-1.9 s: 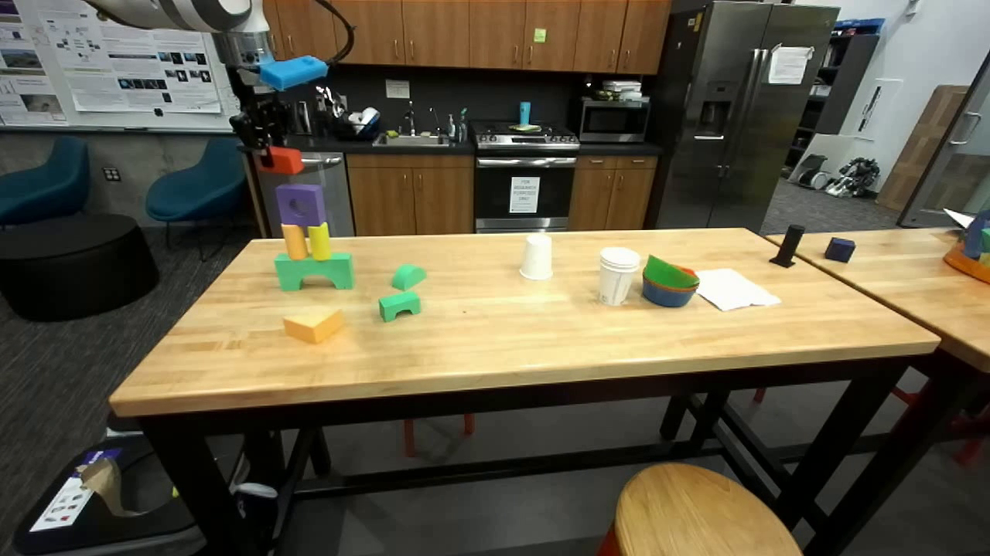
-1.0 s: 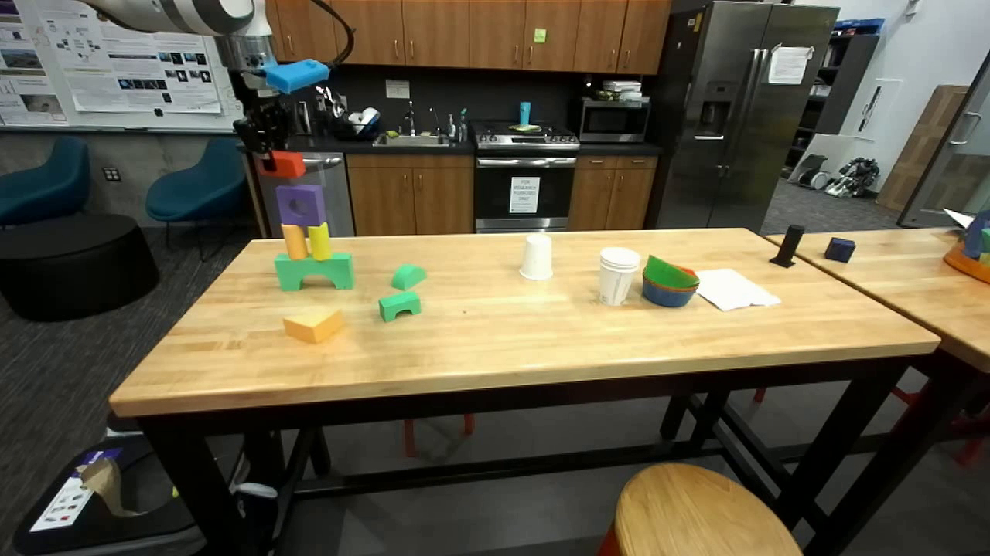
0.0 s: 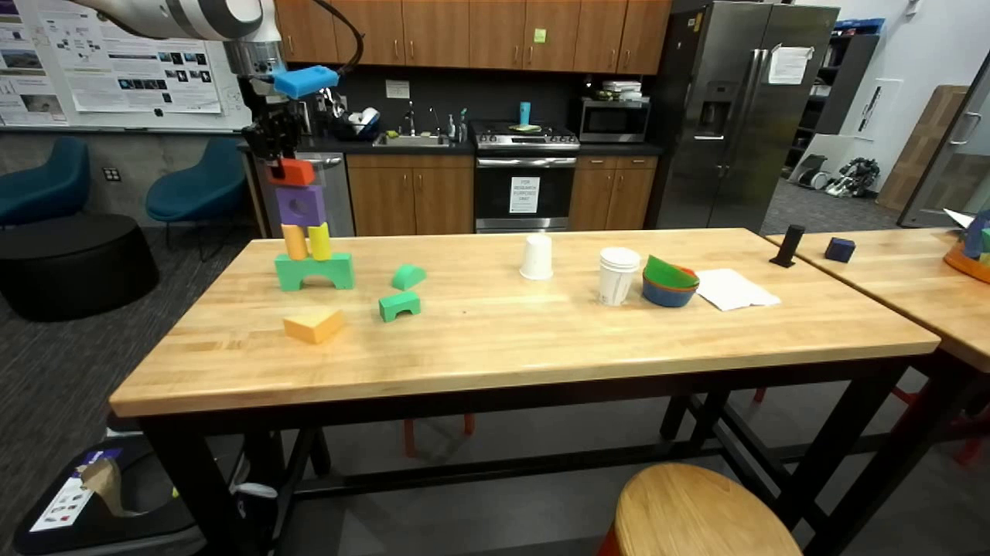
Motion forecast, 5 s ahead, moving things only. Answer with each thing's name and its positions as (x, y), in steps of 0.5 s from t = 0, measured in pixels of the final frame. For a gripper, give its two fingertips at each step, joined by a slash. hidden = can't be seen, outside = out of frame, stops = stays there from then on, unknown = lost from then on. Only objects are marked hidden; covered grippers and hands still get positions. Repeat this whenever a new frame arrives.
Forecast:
gripper: (292, 172)/(281, 178) (297, 174)/(286, 180) (296, 174)/(286, 180) (295, 174)/(285, 180) (295, 174)/(285, 181) (299, 168)/(279, 180) (299, 165)/(276, 179) (299, 164)/(274, 178) (279, 136)/(249, 146) (264, 94)/(231, 106) (275, 108)/(230, 121)

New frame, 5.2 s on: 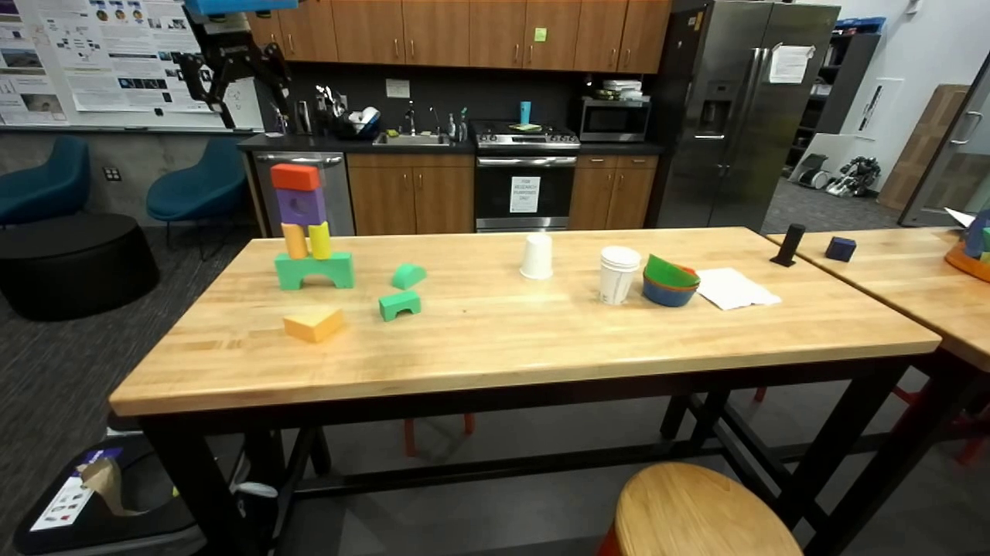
gripper: (285, 117)/(235, 130) (297, 133)/(242, 143) (297, 131)/(243, 142) (283, 143)/(231, 145) (289, 153)/(247, 151) (270, 155)/(228, 154) (267, 166)/(223, 166) (267, 174)/(222, 175) (273, 181)/(228, 182) (282, 196)/(237, 196) (279, 204)/(235, 204)

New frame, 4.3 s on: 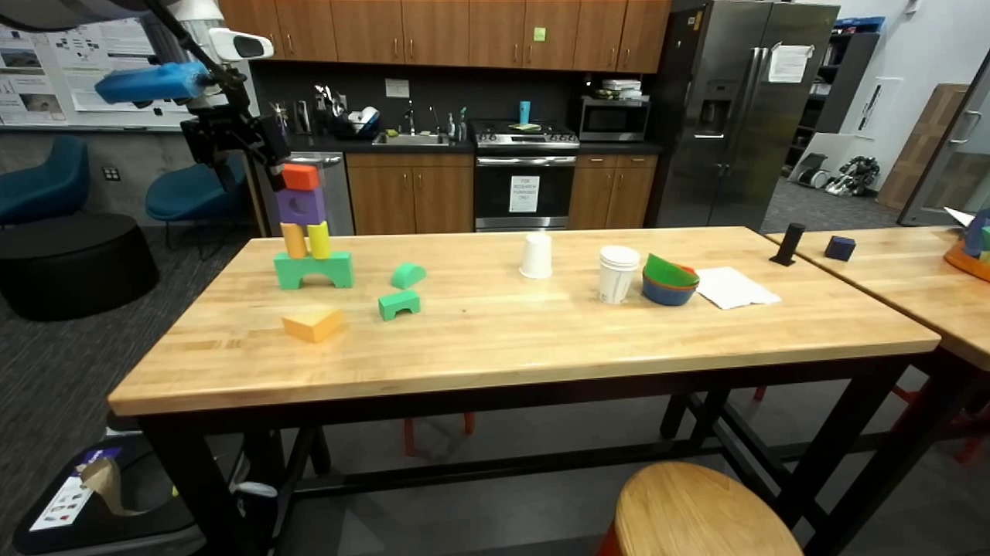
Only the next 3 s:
gripper: (281, 193)/(236, 193) (281, 198)/(236, 198) (277, 219)/(232, 219) (275, 235)/(228, 235) (273, 231)/(222, 233) (256, 229)/(199, 230) (244, 238)/(186, 238)

